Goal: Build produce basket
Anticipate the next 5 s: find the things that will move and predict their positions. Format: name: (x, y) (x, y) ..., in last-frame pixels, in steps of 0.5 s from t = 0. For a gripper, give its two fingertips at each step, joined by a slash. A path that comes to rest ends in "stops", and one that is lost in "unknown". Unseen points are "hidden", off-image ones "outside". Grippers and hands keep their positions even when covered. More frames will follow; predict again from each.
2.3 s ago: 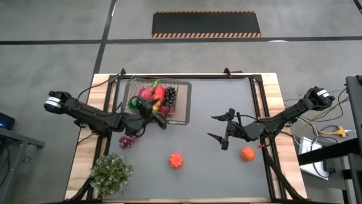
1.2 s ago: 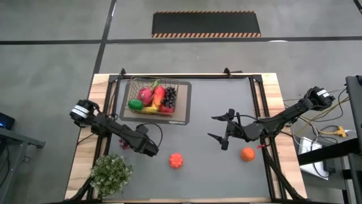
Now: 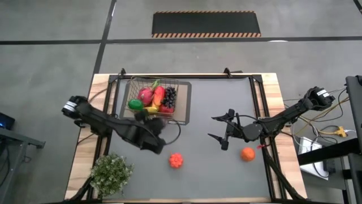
small red-orange pumpkin: (176, 160) (176, 160) (176, 160) (176, 160) (176, 160) (176, 160) (176, 160) (176, 160) (176, 160) (176, 160) (172, 144)
robot's left gripper: (159, 124)/(160, 125) (145, 87)/(146, 87) (143, 85)/(144, 86) (144, 86)/(147, 89) (143, 83)/(149, 89) (144, 83)/(150, 89) (165, 128)/(166, 137) (174, 148)/(173, 161) (178, 154)/(177, 167) stops
robot's right gripper: (208, 134)/(211, 119) (208, 134)/(211, 119) (208, 133)/(211, 119) (207, 131)/(211, 118) (207, 131)/(210, 118) (203, 141)/(205, 127) (196, 154)/(196, 139) stops

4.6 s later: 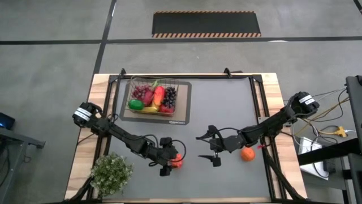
small red-orange pumpkin: (176, 160) (171, 139) (166, 118) (160, 107) (155, 103) (149, 99) stops
round orange fruit: (248, 154) (248, 154) (248, 154) (248, 154) (248, 154) (248, 154) (248, 154) (248, 154) (248, 155) (247, 154) (208, 124)
robot's left gripper: (177, 154)/(177, 168) (177, 156)/(176, 166) (175, 135)/(176, 146) (146, 87)/(154, 93) (148, 94)/(154, 101) (146, 93)/(155, 102) (148, 90)/(156, 100) (146, 87)/(154, 98) (146, 86)/(154, 97) (147, 85)/(154, 96) (151, 84)/(157, 96)
robot's right gripper: (198, 156)/(196, 141) (198, 156)/(196, 141) (198, 156)/(197, 141) (198, 155)/(197, 140) (203, 152)/(205, 138) (219, 147)/(227, 136) (244, 154)/(256, 146) (243, 158)/(254, 152) (243, 159)/(252, 152) (242, 157)/(248, 151) (208, 129)/(212, 122)

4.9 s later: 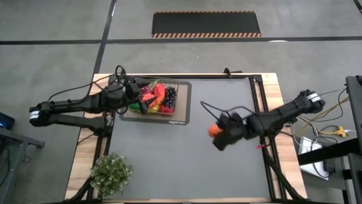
round orange fruit: (215, 131) (179, 98) (170, 83) stops
robot's left gripper: (150, 84)/(157, 96) (148, 83)/(155, 96) (145, 82)/(152, 95) (146, 82)/(152, 95) (151, 100)/(153, 114) (148, 116)/(146, 127) (142, 120)/(141, 123) (143, 123)/(143, 123) stops
robot's right gripper: (216, 136)/(221, 130) (182, 103)/(185, 94) (173, 86)/(174, 79) (172, 86)/(175, 77) (174, 92)/(175, 81) (194, 110)/(194, 97) (213, 112)/(213, 99) (223, 113)/(224, 100) (229, 115)/(229, 102) stops

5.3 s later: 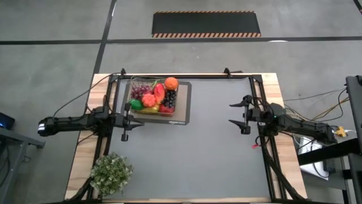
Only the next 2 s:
robot's right gripper: (227, 121)/(227, 108) (227, 114)/(230, 103) stops

